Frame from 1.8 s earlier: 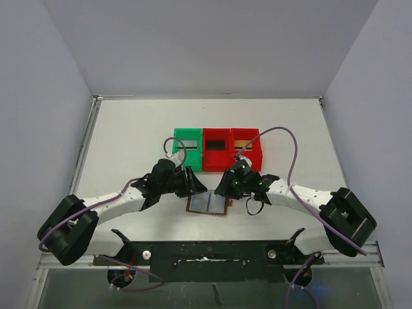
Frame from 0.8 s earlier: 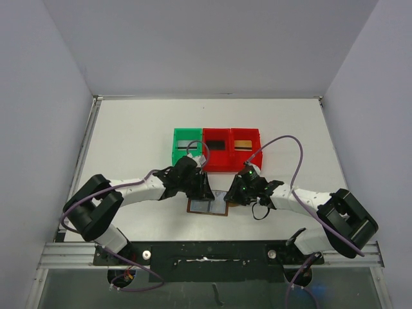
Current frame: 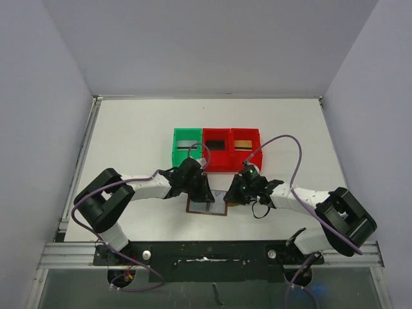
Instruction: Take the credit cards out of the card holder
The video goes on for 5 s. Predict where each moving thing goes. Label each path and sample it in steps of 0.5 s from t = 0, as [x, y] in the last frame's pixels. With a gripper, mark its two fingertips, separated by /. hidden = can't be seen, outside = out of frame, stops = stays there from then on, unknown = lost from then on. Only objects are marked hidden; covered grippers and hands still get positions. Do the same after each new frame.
silver credit card: [199, 201] [200, 201] [200, 201] [199, 201] [199, 201] [198, 201] [198, 201] [198, 201] [199, 200] [198, 194] [195, 188]
robot's left gripper: [212, 201]/[214, 201] [214, 201]/[214, 201] [212, 201]/[212, 201] [212, 201]/[212, 201] [209, 199]/[209, 199] [206, 197]/[206, 197] [206, 199]/[206, 199] [204, 199]/[204, 199] [202, 199]/[202, 198] [206, 200]/[206, 200] [198, 195]/[198, 195]
robot's right gripper: [225, 199]/[227, 200] [225, 199]/[227, 200] [228, 196]/[231, 197] [218, 194]/[220, 195] [219, 196]/[222, 197] [219, 196]/[222, 197] [210, 197]/[214, 198] stops

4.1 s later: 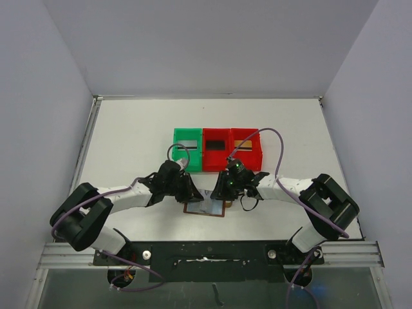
silver credit card: [200, 200] [197, 194] [195, 187] [194, 181] [194, 177] [196, 176] [197, 176] [200, 174] [203, 158] hidden hidden
robot's left gripper: [202, 199]/[203, 198] [206, 200]/[206, 200] [198, 195]/[198, 195] [188, 179]/[188, 179] [192, 178]/[192, 178] [193, 177]/[193, 177] [194, 177]/[194, 177] [194, 177]/[195, 177] [169, 180]/[178, 172] [142, 174]/[156, 166] [132, 177]/[149, 169]
robot's right gripper: [212, 197]/[215, 198] [212, 197]/[215, 198] [212, 195]/[217, 197] [212, 177]/[224, 179] [207, 174]/[215, 175] [198, 173]/[202, 173] [198, 173]/[198, 173] [200, 173]/[200, 173] [212, 153]/[212, 153] [196, 138]/[196, 138] [191, 136]/[191, 136]

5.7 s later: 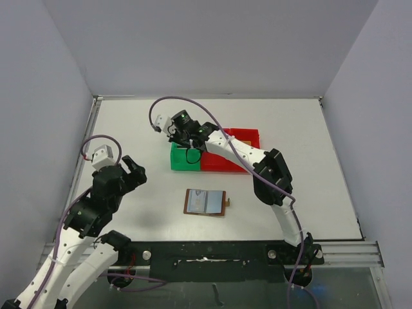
robot's left gripper: [126, 176]/[143, 168] [122, 176]/[139, 167] [123, 175]/[140, 167] [124, 175]/[141, 167] [125, 175]/[141, 167] [126, 175]/[142, 167] [136, 176]/[153, 167] [153, 175]/[169, 167] [168, 179]/[182, 171] [166, 178]/[178, 170] [163, 180]/[174, 173]
robot's right gripper: [184, 138]/[184, 138] [188, 137]/[188, 137] [190, 134]/[190, 133] [189, 140]/[189, 140] [189, 147]/[189, 138] [185, 139]/[189, 128] [218, 120]/[239, 117] [233, 148]/[249, 152] [209, 177]/[225, 181] [194, 185]/[207, 187] [197, 193]/[205, 194]

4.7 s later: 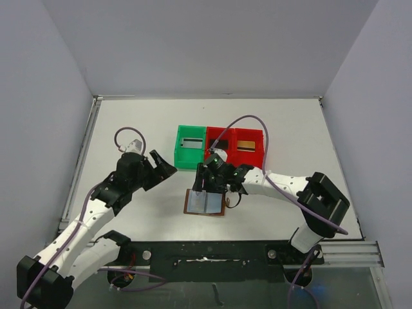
robot's left gripper: [163, 177]/[176, 169] [166, 181]/[176, 175] [180, 186]/[186, 183] [189, 196]/[195, 194] [192, 200]/[197, 198] [193, 204]/[195, 203] [192, 204]/[194, 203] [192, 203]/[193, 203] [191, 203]/[193, 203] [195, 193]/[199, 192] [194, 197]/[196, 197]
robot's right gripper: [195, 188]/[206, 190] [201, 196]/[208, 197] [203, 195]/[208, 197] [202, 195]/[207, 197] [203, 197]/[207, 198] [204, 196]/[206, 197] [205, 198]/[206, 198] [208, 197]/[208, 197] stops

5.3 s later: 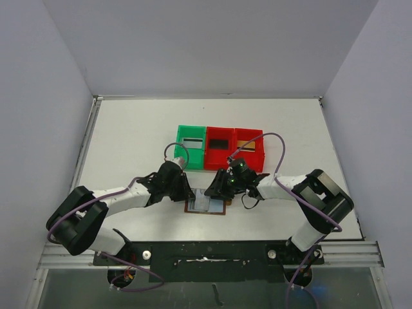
silver credit card: [202, 200] [203, 200] [204, 200] [205, 200] [205, 200] [205, 200] [205, 200] [207, 199] [209, 198] [211, 197] [214, 190]
robot's left gripper: [194, 197]/[195, 197] [194, 197]/[194, 197] [194, 198]/[194, 198] [191, 200]/[192, 200] [201, 196]/[204, 195] [198, 200]/[199, 200] stops
robot's right gripper: [205, 194]/[210, 196] [207, 197]/[208, 197] [210, 196]/[212, 197] [210, 197]/[210, 197] [211, 197]/[211, 197] [207, 194]/[212, 197] [204, 196]/[207, 198] [203, 197]/[206, 199] [208, 195]/[209, 196] [213, 194]/[213, 194] [215, 187]/[215, 187]

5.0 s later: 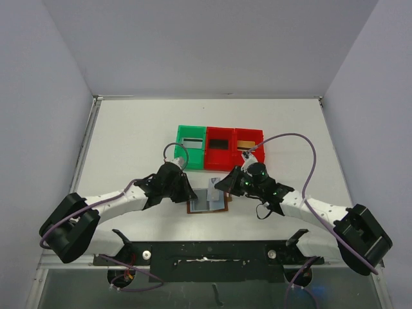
silver credit card: [214, 189] [232, 175] [229, 160] hidden hidden hidden hidden hidden hidden hidden [200, 146]
robot's left gripper: [196, 198]/[197, 197] [188, 185]/[190, 185] [169, 181]/[170, 181] [155, 180]/[156, 180] [147, 177]/[148, 177] stops
robot's right gripper: [215, 186]/[215, 186] [234, 173]/[234, 173] [236, 160]/[236, 160] [212, 140]/[213, 140] [190, 145]/[190, 145] [193, 143]/[193, 143] [193, 144]/[193, 144] [195, 141]/[195, 141] [196, 142]/[196, 140] [195, 142]/[195, 138] [188, 127]/[190, 125]

